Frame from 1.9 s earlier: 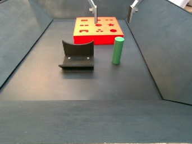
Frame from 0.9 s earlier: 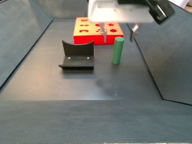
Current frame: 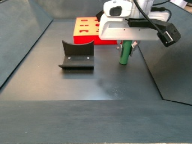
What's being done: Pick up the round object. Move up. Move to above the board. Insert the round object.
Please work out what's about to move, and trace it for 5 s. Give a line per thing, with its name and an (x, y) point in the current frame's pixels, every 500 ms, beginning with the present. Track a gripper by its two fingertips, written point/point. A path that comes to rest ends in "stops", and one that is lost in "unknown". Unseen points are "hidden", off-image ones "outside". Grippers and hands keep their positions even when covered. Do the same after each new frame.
green cylinder peg: (126, 51) (127, 51) (129, 46) (132, 32) (138, 18) (143, 3) hidden hidden hidden hidden hidden
gripper: (120, 55)/(130, 55) (122, 56)/(131, 56) (122, 52)/(132, 52) (125, 39)/(135, 39) (130, 21)/(142, 23) (137, 3)/(149, 5) outside outside outside outside outside

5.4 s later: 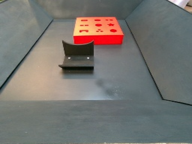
green cylinder peg: hidden hidden (100, 0) (100, 1) (101, 6) (101, 11) (101, 13) (100, 15) (100, 15) (101, 18) (101, 20)
gripper: outside outside outside (96, 0)/(104, 1) (96, 8)/(104, 9) (97, 14)/(104, 14) (95, 16)/(103, 17) (96, 17)/(103, 18) (96, 18)/(103, 19) (97, 21)/(104, 21) (97, 23)/(104, 23)

